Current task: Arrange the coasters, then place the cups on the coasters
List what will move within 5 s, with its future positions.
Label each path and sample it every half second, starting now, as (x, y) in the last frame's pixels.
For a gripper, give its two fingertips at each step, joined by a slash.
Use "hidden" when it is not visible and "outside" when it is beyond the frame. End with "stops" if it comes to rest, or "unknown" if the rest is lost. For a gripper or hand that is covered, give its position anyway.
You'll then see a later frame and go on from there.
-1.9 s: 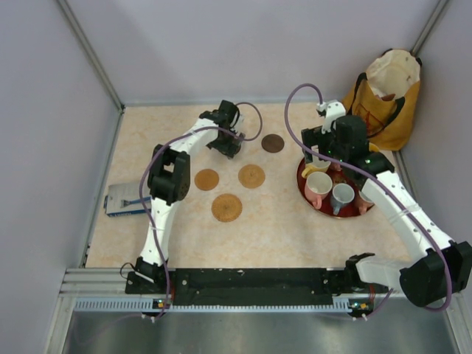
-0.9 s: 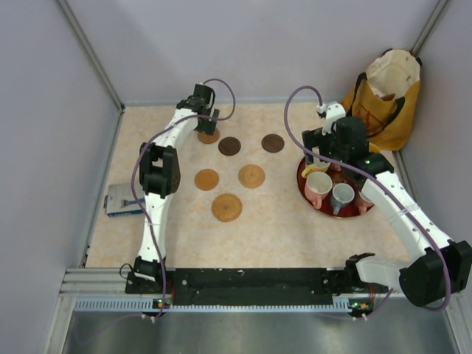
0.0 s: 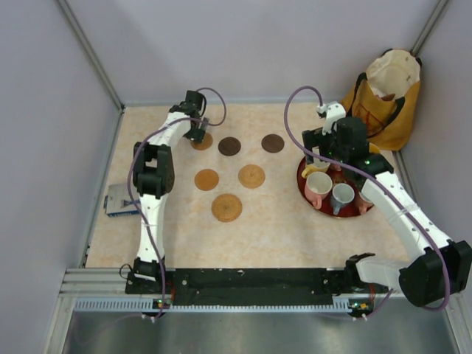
light brown wooden coaster: (201, 141) (193, 144) (191, 146) (188, 147) (187, 147) (184, 148) (182, 150) (181, 152) (181, 152) (183, 152) (185, 153)
robot's left gripper: (173, 135)/(193, 142) (164, 140)/(184, 146) (161, 140)/(181, 146) (160, 143)/(180, 149) (162, 145)/(183, 151) (163, 145)/(183, 151) (165, 148)/(185, 154) (167, 148)/(187, 154) (167, 145)/(187, 152) (170, 143)/(191, 150) (174, 142)/(194, 149)

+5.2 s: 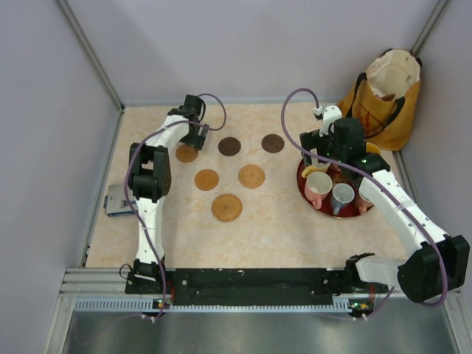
robot's left gripper: (174, 142)/(194, 149) (167, 141)/(188, 148) (164, 139)/(185, 146) (164, 136)/(185, 142) (168, 136)/(190, 141) (148, 158)/(173, 162) (145, 186)/(170, 190) stops
robot's right gripper: (303, 152)/(329, 143) (303, 152)/(329, 143) (303, 152)/(329, 143) (302, 153)/(328, 144) (302, 153)/(328, 144) (316, 152)/(343, 145) (331, 157)/(354, 155) (335, 160)/(353, 160) (333, 164)/(350, 165) (335, 165)/(348, 165) (338, 166)/(343, 166)

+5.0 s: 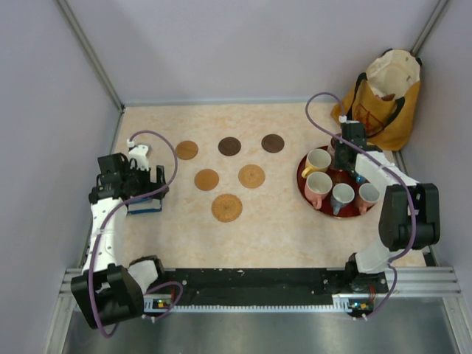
tall pink patterned mug: (338, 155) (338, 155) (338, 155) (338, 146) (340, 124) (323, 110) (295, 120) (286, 144) (280, 179) (277, 196) (278, 197)
robot's right gripper: (339, 166)/(343, 166) (338, 165)/(343, 166) (338, 165)/(343, 166) (335, 163)/(339, 163) (340, 151)/(344, 151) (331, 116)/(336, 116) (302, 122)/(307, 121) (293, 163)/(297, 160) (289, 203)/(292, 200) (287, 205)/(290, 201) (282, 205)/(295, 188)

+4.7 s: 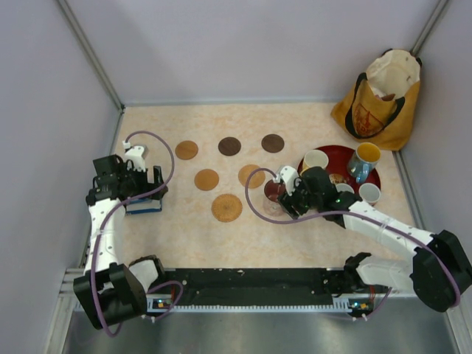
small grey-blue cup: (341, 198) hidden (341, 198) (341, 198) (341, 198) (342, 199) (342, 200) (342, 196) (343, 193) (342, 187) (317, 141)
robot's right gripper: (283, 208)/(292, 195) (289, 197)/(305, 177) (326, 192)/(350, 178) (333, 205)/(355, 191) (334, 207)/(355, 194) (338, 206)/(359, 195) (336, 207)/(356, 195) (339, 213)/(353, 204) (342, 210)/(343, 210) (353, 201)/(355, 199) (326, 156)/(328, 155)

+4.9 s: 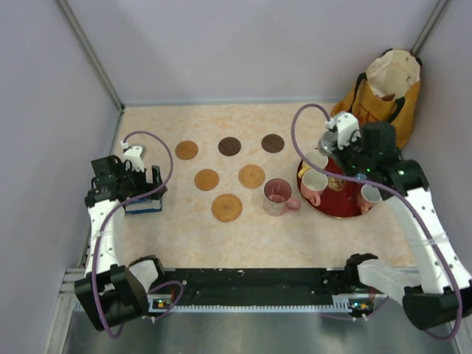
small grey-blue cup: (330, 145) (225, 111) (198, 135) (207, 142) (211, 147) (210, 148) (209, 149) hidden hidden hidden (209, 149)
robot's left gripper: (143, 185)/(166, 188) (137, 185)/(161, 187) (133, 185)/(157, 186) (133, 185)/(157, 186) (133, 185)/(157, 186) (133, 185)/(157, 186) (132, 185)/(156, 186) (132, 185)/(156, 186) (132, 185)/(156, 186) (133, 184)/(157, 186) (161, 175)/(183, 184)
robot's right gripper: (338, 160)/(340, 158) (235, 125)/(236, 123) (208, 148)/(210, 147) (217, 152)/(219, 151) (219, 158)/(220, 156) (219, 160)/(221, 158) (215, 166)/(224, 157) (215, 170)/(225, 161) (207, 171)/(216, 161) (197, 168)/(206, 157) (253, 150)/(271, 133)

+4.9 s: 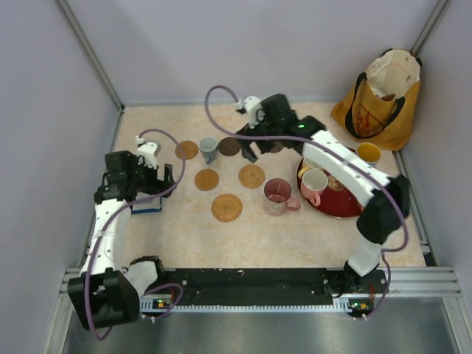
small grey-blue cup: (209, 149) (209, 149) (209, 149) (209, 149) (209, 149) (207, 146) (196, 138) (184, 131) (181, 132) (183, 137) (183, 142)
robot's left gripper: (153, 178)/(176, 185) (190, 148)/(211, 154) (199, 154)/(218, 157) (200, 153)/(212, 155) (201, 154)/(211, 156) (204, 157)/(208, 158) (203, 156)/(206, 157) (186, 141)/(189, 141) (177, 142)/(180, 142) (181, 151)/(184, 151) (181, 153)/(184, 153)
robot's right gripper: (242, 156)/(259, 139) (299, 170)/(320, 157) (303, 165)/(323, 152) (301, 168)/(321, 155) stops

